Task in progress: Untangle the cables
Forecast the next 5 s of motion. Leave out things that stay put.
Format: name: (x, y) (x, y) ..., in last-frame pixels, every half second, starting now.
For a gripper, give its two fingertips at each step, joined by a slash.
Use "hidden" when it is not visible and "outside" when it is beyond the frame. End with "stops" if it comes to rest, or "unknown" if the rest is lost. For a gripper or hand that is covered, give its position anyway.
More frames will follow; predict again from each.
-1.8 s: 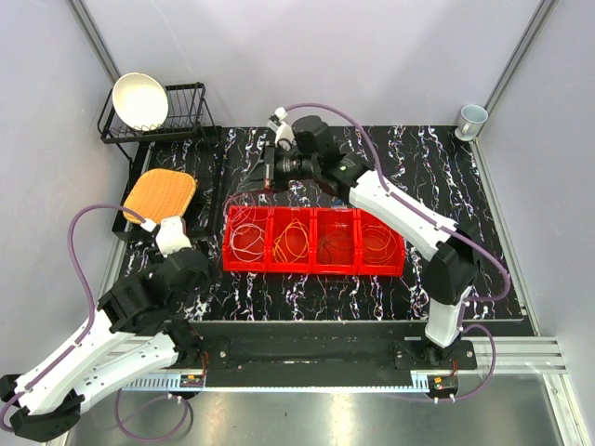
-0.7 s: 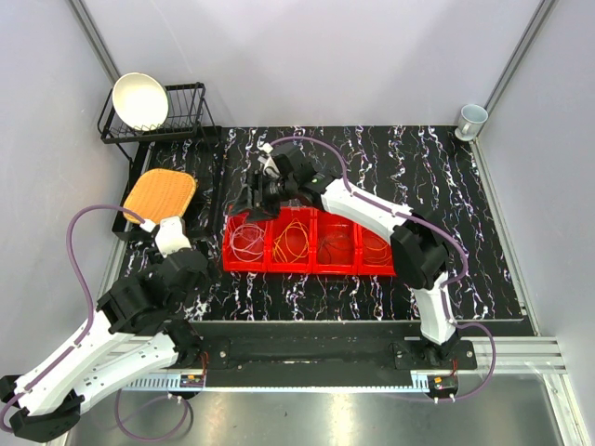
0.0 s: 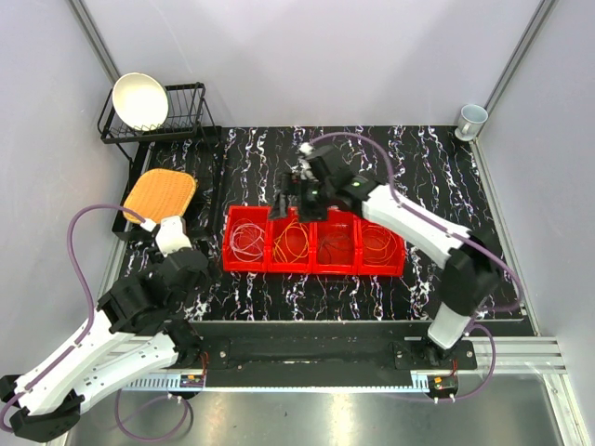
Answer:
red four-compartment bin: (313, 241) (313, 241) (313, 241) (314, 244) (316, 259) (317, 268) stops
blue cable: hidden hidden hidden (344, 213) (344, 213) (344, 213) (344, 213) (344, 213) (343, 208) (341, 197) (341, 197)
pink cable: (246, 241) (246, 241) (246, 241) (246, 245) (246, 261) (246, 269) stops
white cable: (247, 242) (247, 242) (247, 242) (247, 247) (247, 262) (247, 270) stops
yellow cable: (291, 242) (291, 242) (291, 242) (291, 246) (292, 262) (293, 270) stops
black cable: (335, 249) (335, 249) (335, 249) (335, 253) (338, 268) (340, 276) stops
orange cable: (379, 243) (379, 243) (379, 243) (380, 246) (382, 259) (384, 268) stops
robot's left gripper: (185, 264)/(215, 257) (211, 242)/(235, 239) (253, 186)/(265, 184) (268, 199)/(275, 198) (264, 227)/(270, 226) (263, 222)/(278, 220) (249, 212)/(278, 209) (205, 231)/(239, 228) (194, 249)/(228, 245) stops
robot's right gripper: (271, 217)/(298, 220) (327, 218)/(356, 223) (346, 195)/(352, 196) (346, 206)/(347, 206) (351, 230)/(351, 230) (345, 215)/(363, 221) (344, 198)/(366, 205) (335, 195)/(355, 202) (334, 195)/(347, 200) (319, 178)/(331, 181) (322, 185)/(332, 186)

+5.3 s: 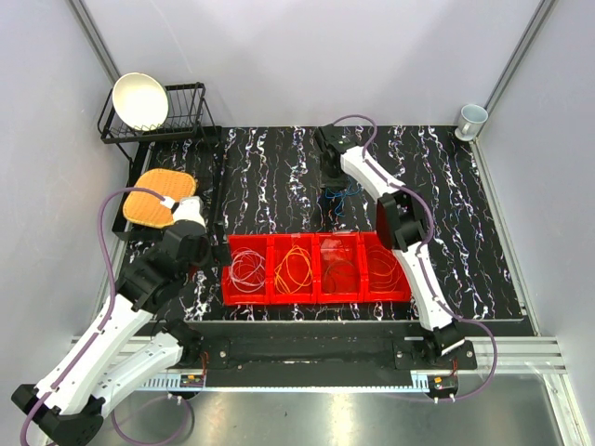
blue cable: (340, 197) (339, 198) (340, 199) (341, 198) (344, 181) (346, 162) (350, 152) (347, 154) (326, 179) (297, 203) (284, 223)
robot's right gripper: (327, 192)/(337, 192) (327, 196)/(339, 196) (329, 201)/(329, 201) (330, 197)/(330, 197) (332, 157)/(332, 157) (341, 129)/(341, 129) (350, 107)/(350, 107) (345, 119)/(345, 119) (321, 148)/(321, 148) (290, 185)/(290, 185) (279, 210)/(279, 210)

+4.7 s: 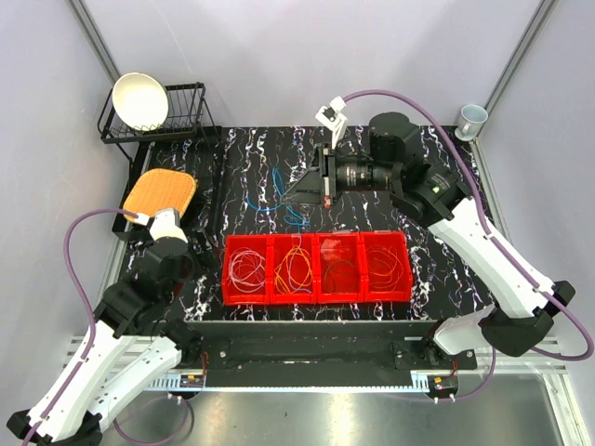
red four-compartment bin: (317, 268) (317, 268) (317, 268) (317, 268) (317, 268) (317, 268) (317, 268) (317, 268) (317, 268) (319, 265) (319, 249)
blue cable: (284, 216) (284, 229) (287, 237) (292, 249) (296, 261) (294, 265) (292, 267) (292, 267) (292, 267) (294, 264) (295, 248)
pink cable: (246, 269) (246, 269) (246, 269) (246, 269) (246, 269) (246, 269) (246, 269) (246, 269) (246, 269) (249, 265) (252, 252)
white cable: (247, 270) (247, 270) (247, 270) (247, 270) (247, 270) (247, 270) (247, 270) (247, 270) (247, 270) (250, 267) (252, 254)
yellow cable: (293, 270) (293, 270) (293, 270) (293, 270) (293, 270) (293, 270) (293, 270) (293, 270) (293, 270) (295, 267) (297, 251)
orange cable: (384, 268) (384, 268) (384, 268) (384, 268) (384, 268) (384, 268) (384, 268) (384, 268) (384, 268) (385, 267) (384, 248)
robot's left gripper: (188, 257)/(218, 249) (188, 257)/(218, 249) (188, 257)/(218, 249) (188, 257)/(218, 250) (188, 257)/(218, 250) (188, 257)/(218, 250) (188, 257)/(218, 250) (192, 257)/(218, 250) (238, 278)/(238, 278) (260, 295)/(260, 295) (273, 294)/(273, 294)
robot's right gripper: (281, 199)/(281, 199) (279, 212)/(279, 212) (282, 232)/(282, 232) (290, 256)/(290, 256) (291, 261)/(291, 261) (285, 266)/(294, 267) (281, 249)/(302, 250) (315, 263)/(326, 261) (330, 303)/(330, 303) (335, 310)/(335, 310) (332, 289)/(332, 289)

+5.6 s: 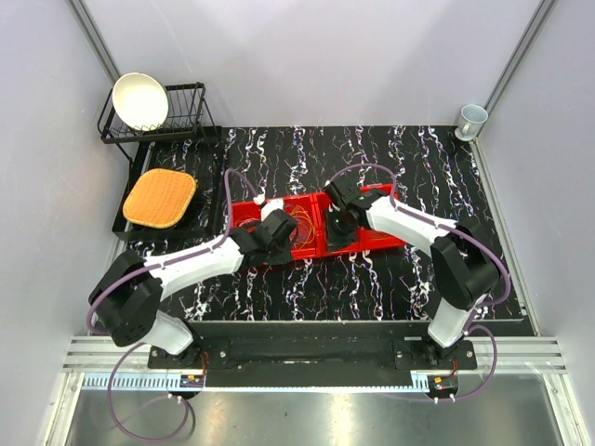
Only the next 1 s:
robot's left gripper: (287, 255)/(287, 255) (245, 248)/(263, 247) (193, 253)/(228, 249)
robot's right gripper: (328, 251)/(328, 251) (333, 228)/(362, 227) (361, 203)/(396, 204)

